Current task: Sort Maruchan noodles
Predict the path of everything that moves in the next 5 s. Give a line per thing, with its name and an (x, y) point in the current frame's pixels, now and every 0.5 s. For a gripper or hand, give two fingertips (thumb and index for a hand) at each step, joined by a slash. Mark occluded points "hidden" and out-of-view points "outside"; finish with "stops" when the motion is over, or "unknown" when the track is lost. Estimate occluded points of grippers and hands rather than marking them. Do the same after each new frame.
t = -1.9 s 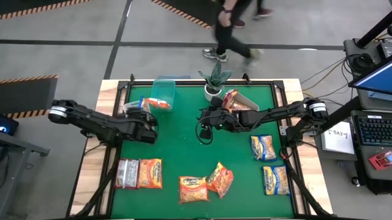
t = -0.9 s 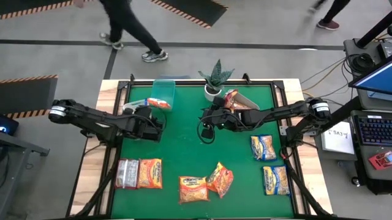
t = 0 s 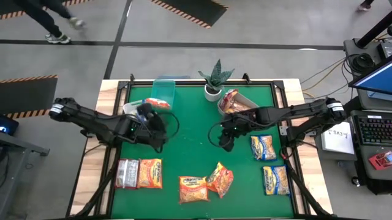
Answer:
blue noodle packet: (263, 147) (263, 147) (263, 147) (255, 147) (215, 147) (215, 146) (215, 146) (217, 145) (218, 145) (220, 145) (215, 142)
robot's left gripper: (165, 114)/(169, 122) (183, 140)/(181, 149) (182, 127)/(182, 136) (180, 122)/(182, 131) (181, 128)/(182, 137) (190, 136)/(191, 144) (201, 140)/(202, 147) (202, 130)/(205, 136) (205, 134)/(209, 139) (212, 138)/(216, 143) (214, 141)/(214, 142)
robot's right gripper: (219, 138)/(221, 133) (241, 148)/(246, 144) (264, 150)/(268, 147) (256, 151)/(256, 151) (220, 150)/(220, 150) (223, 150)/(223, 150) (225, 147)/(225, 147) (228, 145)/(228, 145) stops

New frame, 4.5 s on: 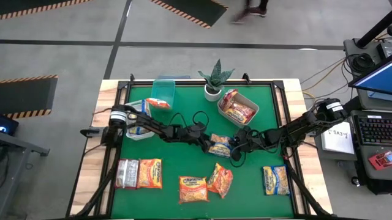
blue noodle packet: (220, 145) (215, 142) (210, 138) (193, 128) (157, 107) (135, 99) (137, 107) (137, 113) stops
robot's left gripper: (212, 138)/(216, 143) (214, 141)/(214, 142) (211, 138)/(211, 138) (200, 129)/(200, 129) (148, 98)/(148, 98) (128, 93)/(129, 93) (126, 104)/(126, 104) (139, 106)/(139, 106) (140, 105)/(140, 105) (141, 100)/(142, 101) (150, 102)/(153, 105)
robot's right gripper: (228, 143)/(228, 143) (226, 142)/(226, 142) (227, 140)/(227, 140) (229, 137)/(229, 137) (229, 135)/(229, 135) stops

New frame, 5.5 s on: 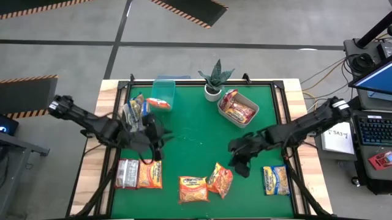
crumpled orange noodle packet: (220, 180) (219, 181) (211, 171) (206, 165) (201, 158) (197, 151) (197, 151) (198, 151) (197, 150) stops
robot's left gripper: (173, 132)/(174, 136) (178, 140)/(179, 144) (180, 137)/(181, 141) (184, 138)/(185, 142) (184, 139)/(185, 143) (185, 146)/(185, 149) (189, 145)/(189, 149) (192, 149)/(192, 152) stops
robot's right gripper: (228, 166)/(228, 166) (229, 181)/(229, 181) (208, 157)/(208, 157) (206, 160)/(206, 160) (195, 151)/(195, 151) (197, 144)/(197, 144) (202, 144)/(202, 143) (201, 145)/(204, 139) (199, 145)/(205, 137) (194, 149)/(198, 142) (193, 150)/(195, 145)

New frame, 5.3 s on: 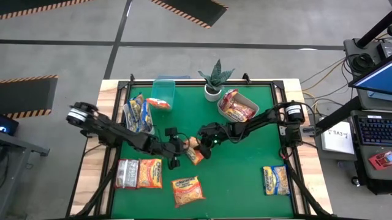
crumpled orange noodle packet: (195, 151) (198, 140) (200, 135) (200, 134) (201, 133) (200, 128) (181, 94) (170, 81) stops
robot's left gripper: (187, 145)/(188, 148) (185, 131)/(186, 135) (186, 120)/(189, 129) (195, 124)/(197, 134) (198, 129)/(198, 131) (195, 124)/(195, 125) (176, 92)/(176, 93) (167, 76)/(167, 76) stops
robot's right gripper: (194, 149)/(194, 146) (195, 140)/(196, 137) (205, 135)/(206, 132) (204, 136)/(205, 134) (204, 137)/(205, 134) (206, 132)/(209, 123) (214, 124)/(218, 114) (214, 121)/(218, 111) (206, 106)/(211, 97) (184, 82)/(186, 73) (171, 75)/(172, 66)

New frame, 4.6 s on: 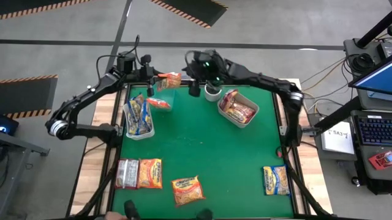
crumpled orange noodle packet: (168, 81) (167, 81) (164, 80) (163, 80) (162, 83) (162, 89) (163, 93) (164, 92) stops
hand on the left: (124, 219)/(127, 216) (123, 219)/(126, 215) (121, 218)/(124, 213) (115, 218)/(117, 212) (111, 218)/(111, 212) (108, 218)/(109, 213) (108, 219)/(109, 215) outside outside outside outside
hand on the right: outside outside (189, 218)/(183, 206) (187, 218)/(181, 208) (185, 218)/(180, 210) (183, 219)/(178, 212) (184, 219)/(178, 213) outside outside outside outside
robot's left gripper: (166, 76)/(166, 77) (166, 75)/(166, 76) (165, 74)/(165, 74) (162, 71)/(163, 75) (153, 58)/(158, 66) (151, 56)/(157, 62) (151, 56)/(157, 62) (155, 61)/(160, 67) (165, 73)/(168, 78) (163, 70)/(165, 73) (167, 75)/(169, 82)
robot's right gripper: (181, 80)/(183, 71) (171, 77)/(171, 68) (167, 82)/(168, 75) (167, 81)/(167, 79) (166, 84)/(166, 82) (166, 88)/(167, 87) (164, 96)/(164, 91) (165, 100)/(164, 95) (165, 101)/(165, 98) (170, 100)/(169, 96) (191, 108)/(191, 106)

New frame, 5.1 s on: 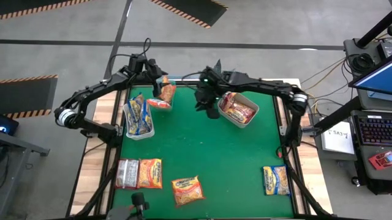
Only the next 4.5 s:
robot's left gripper: (168, 75)/(170, 83) (170, 81)/(171, 87) (169, 84)/(169, 88) (168, 87)/(168, 87) (168, 87)/(168, 87) (179, 102)/(179, 102) (184, 126)/(184, 126) (183, 149)/(183, 149) (180, 175)/(180, 175) (177, 192)/(177, 192)
robot's right gripper: (196, 110)/(195, 108) (204, 114)/(204, 112) (206, 115)/(205, 113) (205, 115)/(205, 113) (205, 116)/(205, 114) (208, 135)/(208, 134) (234, 164)/(235, 162) (226, 169)/(226, 168) (213, 170)/(213, 169) (214, 175)/(216, 170)

